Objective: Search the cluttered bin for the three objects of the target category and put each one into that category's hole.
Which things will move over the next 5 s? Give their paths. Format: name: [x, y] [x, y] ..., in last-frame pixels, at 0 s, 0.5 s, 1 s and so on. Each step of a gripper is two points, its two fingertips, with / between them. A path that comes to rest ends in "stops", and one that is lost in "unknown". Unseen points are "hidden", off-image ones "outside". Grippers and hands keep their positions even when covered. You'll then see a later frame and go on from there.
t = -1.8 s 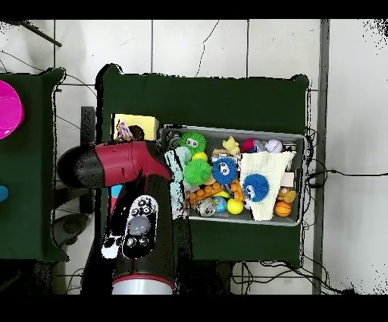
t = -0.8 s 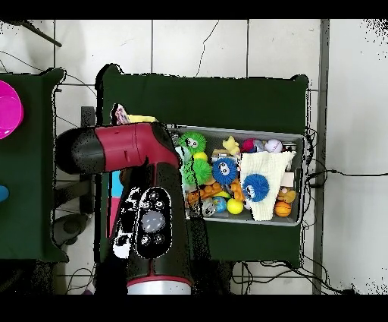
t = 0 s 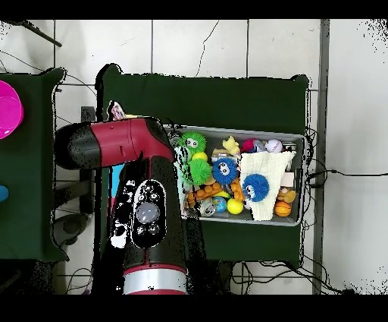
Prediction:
pink patterned snack packet: [119, 117] [123, 117] [129, 117] [133, 117] [130, 121] [127, 125] [126, 128] [130, 132] [134, 134] [134, 135] hidden
gripper: [125, 129]/[125, 129] [129, 130]/[129, 130] [136, 128]/[136, 128] [141, 130]/[141, 130] [137, 133]/[137, 133] [130, 137]/[130, 137] [128, 138]/[128, 138] [130, 135]/[130, 135] [132, 127]/[132, 127] [132, 127]/[132, 127] [134, 140]/[134, 140]

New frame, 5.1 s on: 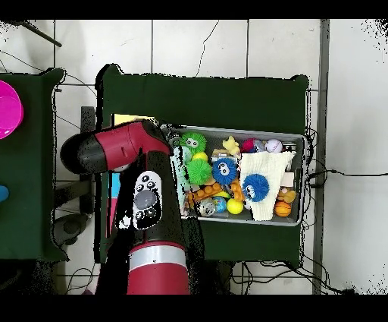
gripper: [133, 141]/[133, 141] [126, 141]/[135, 136] [121, 140]/[132, 134] [120, 139]/[132, 133] [134, 121]/[146, 116] [152, 105]/[165, 101] [168, 94]/[181, 90] [191, 91]/[204, 85] [214, 92]/[226, 86] [232, 99]/[245, 93] [235, 120]/[248, 114]

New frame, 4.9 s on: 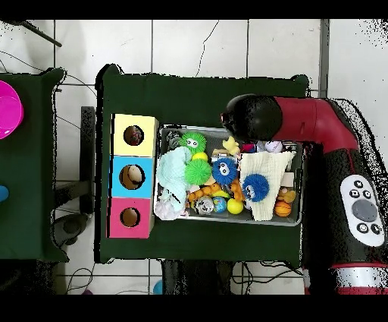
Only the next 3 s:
gripper: [235, 117]/[247, 111] [237, 135]/[249, 129] [238, 141]/[249, 135] [228, 145]/[238, 138] [220, 146]/[230, 140] [232, 142]/[242, 136] [244, 142]/[255, 135]

